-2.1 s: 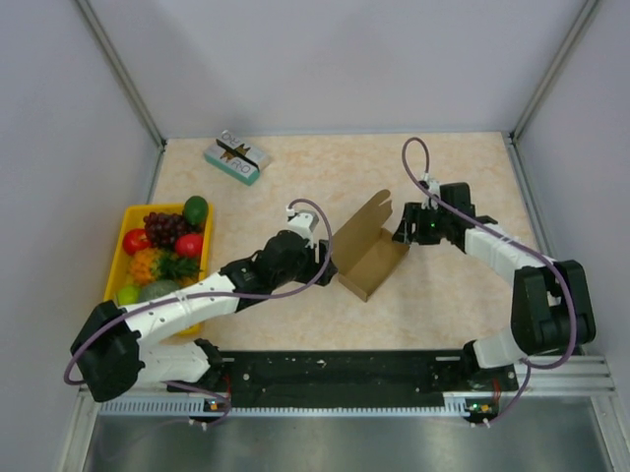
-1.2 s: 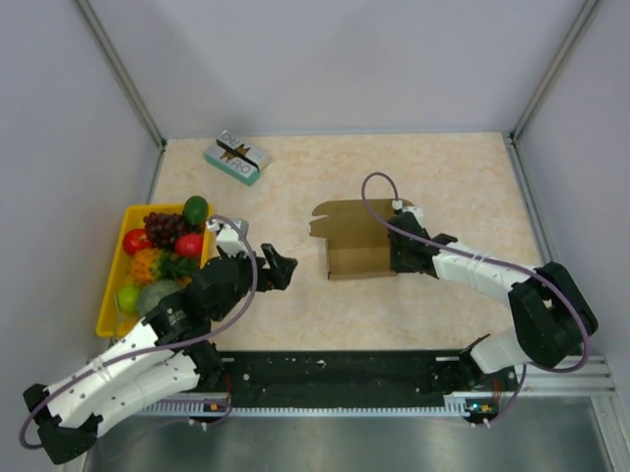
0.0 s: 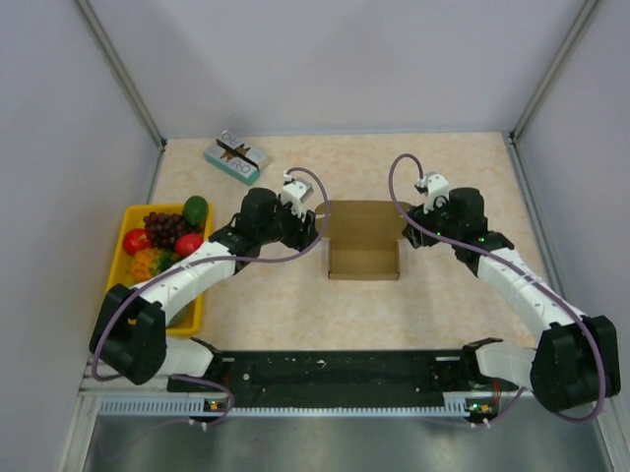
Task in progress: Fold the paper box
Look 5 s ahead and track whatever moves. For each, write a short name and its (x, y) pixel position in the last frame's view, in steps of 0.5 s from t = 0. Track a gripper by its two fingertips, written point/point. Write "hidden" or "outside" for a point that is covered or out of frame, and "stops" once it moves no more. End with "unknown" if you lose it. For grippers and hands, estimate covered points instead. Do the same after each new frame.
brown cardboard box: (364, 241) (364, 241) (364, 241) (362, 243) (361, 245) (361, 248) (360, 255) (363, 261) (366, 265) (367, 271) (366, 273)
robot's left gripper: (304, 226)/(319, 236) (310, 225)/(323, 235) (312, 217)/(325, 226) (320, 220)/(325, 223) (324, 228)/(326, 229) (325, 231)/(325, 231) (324, 241)/(324, 241) (327, 251)/(327, 251) (332, 257)/(332, 257) (331, 263)/(331, 263) (329, 265)/(329, 265)
robot's right gripper: (404, 231)/(418, 224) (407, 226)/(421, 219) (403, 225)/(414, 219) (405, 225)/(411, 222) (397, 235)/(399, 234) (398, 240)/(398, 240) (393, 249)/(393, 249) (397, 264)/(397, 264) (399, 265)/(399, 265) (399, 273)/(404, 273) (398, 273)/(414, 271)

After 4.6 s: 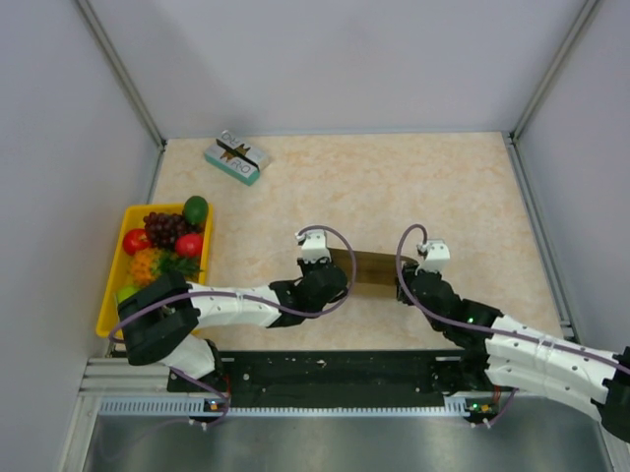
brown cardboard box: (366, 273) (366, 273) (366, 272) (366, 272) (366, 278) (364, 283) (364, 290) (363, 297) stops
robot's left gripper: (330, 264)/(330, 264) (329, 265)/(329, 265) (328, 270)/(328, 270) (327, 272)/(330, 272) (321, 281)/(336, 282) (310, 292)/(325, 296) (337, 249)/(345, 250) (336, 281)/(342, 282) (336, 289)/(342, 290) (337, 289)/(343, 290) (325, 279)/(340, 282)
robot's right gripper: (397, 277)/(408, 276) (396, 268)/(415, 265) (384, 210)/(394, 217) (355, 235)/(362, 242) (357, 256)/(364, 262) (357, 261)/(363, 266) (359, 268)/(366, 270) (360, 270)/(367, 272) (364, 277)/(371, 278) (377, 306)/(380, 307) (383, 292)/(386, 293)

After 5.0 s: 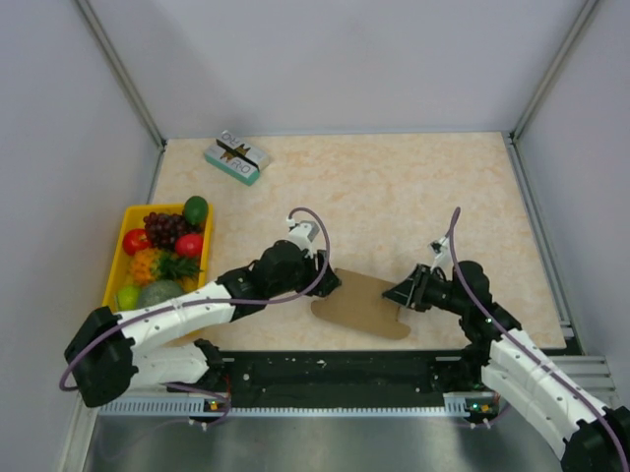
brown cardboard box: (363, 302) (365, 303) (365, 303) (354, 300) (353, 300) (353, 300) (346, 297) (341, 294) stops
robot's left gripper: (324, 278)/(339, 281) (311, 274)/(333, 280) (322, 291)/(341, 295) (308, 290)/(328, 293) (299, 296)/(320, 297) (305, 284)/(329, 288) (306, 289)/(329, 290) (268, 274)/(293, 276) (259, 282)/(284, 278) (252, 284)/(276, 281) (248, 285)/(272, 282)
robot's right gripper: (383, 293)/(386, 294) (392, 300)/(406, 305) (392, 310)/(408, 316) (374, 305)/(389, 308) (379, 304)/(395, 305) (377, 307)/(394, 308) (360, 291)/(376, 292) (357, 294)/(378, 277) (346, 328)/(348, 306) (346, 321)/(345, 306) (344, 306)/(343, 304)

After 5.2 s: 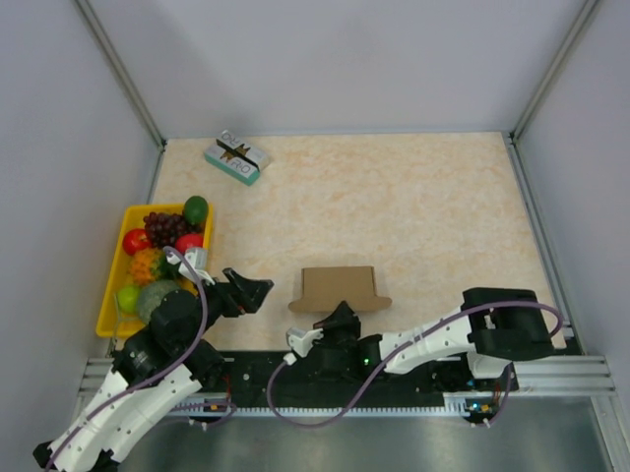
brown cardboard box: (339, 290) (327, 281) hidden hidden (341, 300) stops
robot's left gripper: (246, 284)/(270, 281) (240, 279)/(264, 276) (238, 280)/(263, 278) (245, 286)/(270, 285) (256, 292)/(279, 292) (275, 283)/(297, 287) (289, 285)/(299, 291) (291, 287)/(299, 291) (283, 281)/(298, 289) (291, 286)/(299, 291) (299, 291)/(300, 291)
robot's right gripper: (342, 301)/(342, 301) (337, 279)/(337, 279) (346, 296)/(346, 296) (347, 288)/(347, 288) (346, 284)/(347, 270) (374, 272)/(394, 256) (385, 286)/(397, 279) (384, 286)/(390, 283) (383, 284)/(393, 279) (384, 284)/(390, 281) (380, 289)/(380, 289)

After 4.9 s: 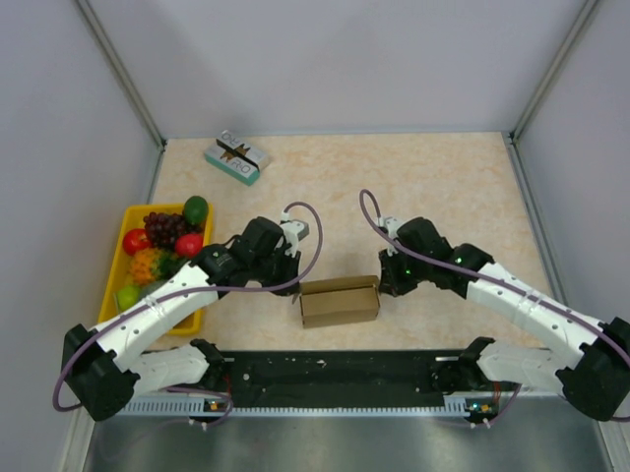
robot's right gripper: (380, 289)/(380, 289) (377, 292)/(377, 292) (377, 292)/(377, 292) (376, 293)/(376, 293) (378, 292)/(378, 292) (384, 293)/(384, 293) (384, 295)/(384, 295) (382, 299)/(394, 296) (334, 248)/(345, 251) (312, 265)/(320, 270) (314, 271)/(320, 275)

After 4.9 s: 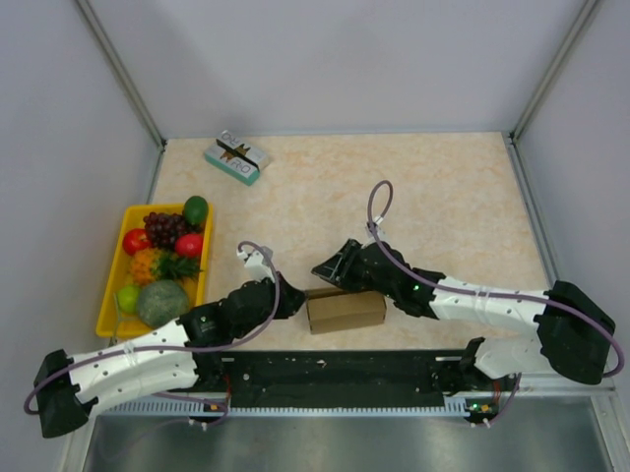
brown cardboard box: (345, 309) (345, 311) (346, 312) (346, 311) (344, 310) (340, 308) (333, 302) (328, 300) (325, 304) (322, 303) (320, 295)
robot's left gripper: (304, 295)/(306, 295) (289, 306)/(303, 307) (290, 294)/(308, 295) (282, 276)/(301, 276) (313, 279)/(320, 279) (320, 295)/(325, 295) (324, 300)/(330, 301) (300, 286)/(317, 287) (294, 284)/(309, 284) (333, 268)/(341, 269) (318, 238)/(333, 240)
robot's right gripper: (314, 270)/(321, 275) (316, 279)/(322, 282) (317, 283)/(326, 285) (337, 312)/(349, 304) (344, 343)/(344, 343) (349, 315)/(349, 315) (350, 307)/(350, 307) (340, 304)/(340, 304) (341, 322)/(341, 322) (314, 327)/(314, 327) (310, 307)/(311, 307)

